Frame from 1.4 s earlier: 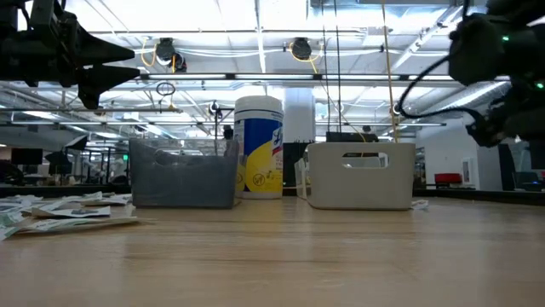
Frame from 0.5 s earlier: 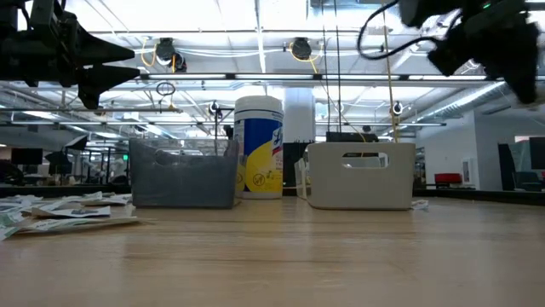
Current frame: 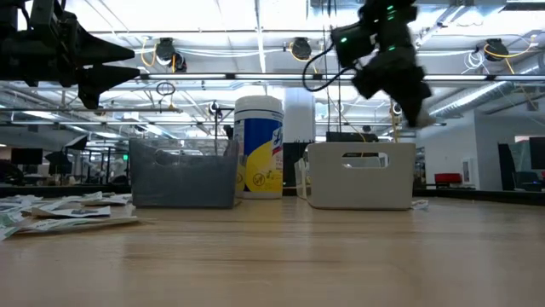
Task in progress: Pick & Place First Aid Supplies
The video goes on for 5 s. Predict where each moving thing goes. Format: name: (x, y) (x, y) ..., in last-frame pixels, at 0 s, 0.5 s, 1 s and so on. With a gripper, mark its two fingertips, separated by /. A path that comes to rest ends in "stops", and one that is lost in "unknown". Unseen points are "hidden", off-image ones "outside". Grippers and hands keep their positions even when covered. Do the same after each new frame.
robot's right gripper: (418, 123)/(418, 123) (345, 138)/(345, 138) (335, 161)/(335, 161) (336, 181)/(337, 181) (335, 169)/(344, 168) (358, 132)/(372, 132) (425, 116)/(443, 116) (530, 101)/outside outside outside outside

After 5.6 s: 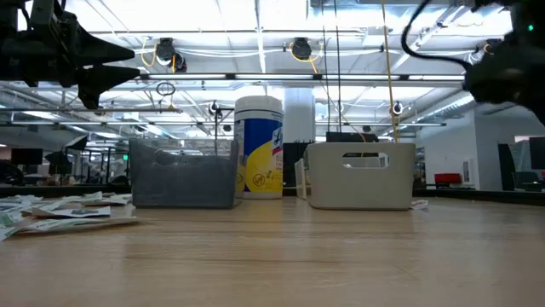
white and orange packet: hidden hidden (451, 105) (375, 128) (343, 143) hidden hidden hidden hidden hidden hidden
robot's right gripper: outside outside (434, 107)/(434, 107) (366, 130)/(366, 130) (341, 144)/(341, 144) (334, 175)/(334, 175) (327, 176)/(335, 176) (325, 153)/(338, 155) (334, 146)/(347, 149) (382, 136)/(397, 140) (418, 140)/(436, 145)

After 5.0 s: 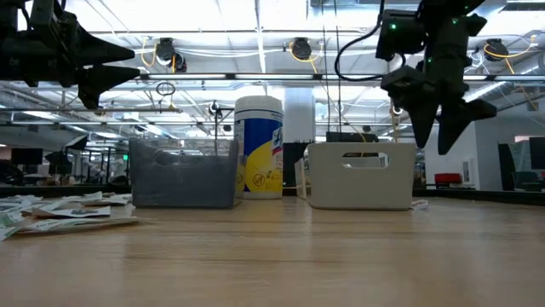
small white packet: (418, 205) (418, 205) (416, 205) (416, 205) (421, 205) (426, 174) (416, 138) (368, 126) hidden hidden hidden
robot's right gripper: (418, 140)/(436, 145) (410, 162)/(431, 170) (401, 181)/(423, 189) (412, 193)/(427, 198) (429, 200)/(429, 200) (433, 167)/(433, 167) (429, 123)/(430, 123) (372, 118)/(372, 118) (331, 119)/(331, 119) (332, 150)/(332, 150) (328, 173)/(329, 173)

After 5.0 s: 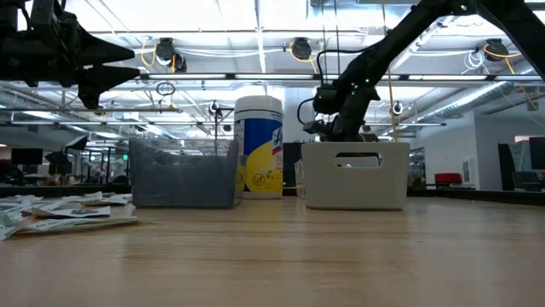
robot's left gripper: (142, 72)/(137, 55) (142, 72)/(137, 55) (142, 72)/(137, 55) (142, 72)/(137, 55) (142, 72)/(137, 55) (142, 72)/(137, 55) (142, 72)/(137, 55) (142, 73)/(137, 55) (141, 74)/(136, 56) (147, 70)/(149, 53) (154, 85)/(165, 74)
robot's right gripper: (328, 173)/(329, 173) (307, 158)/(321, 165) (336, 119)/(348, 125) (385, 94)/(394, 99) (404, 103)/(413, 107) (413, 82)/(421, 87) stops

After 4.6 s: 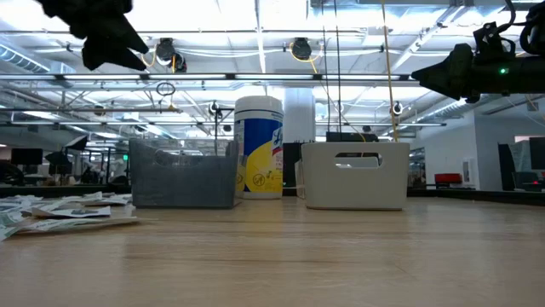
robot's left gripper: (151, 70)/(154, 54) (144, 89)/(157, 79) (70, 95)/(94, 93) (67, 99)/(94, 100) (93, 131)/(116, 134) (118, 143)/(138, 145) (121, 161)/(139, 163) (125, 187)/(142, 189) (122, 194)/(140, 196) (131, 195)/(131, 195) (136, 189)/(138, 189)

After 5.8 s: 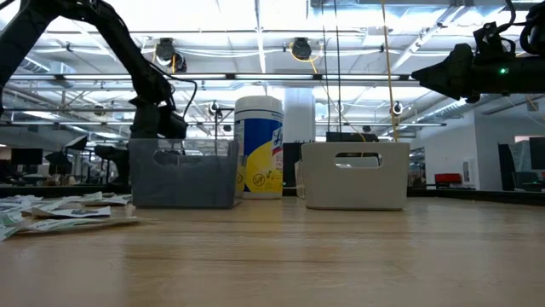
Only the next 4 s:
robot's left gripper: (123, 193)/(141, 195) (127, 198)/(137, 200) (136, 194)/(136, 194) (142, 156)/(142, 156) (150, 152)/(150, 152) (186, 152)/(186, 152) (199, 152)/(199, 152) (196, 171)/(203, 172) (195, 166)/(207, 167)

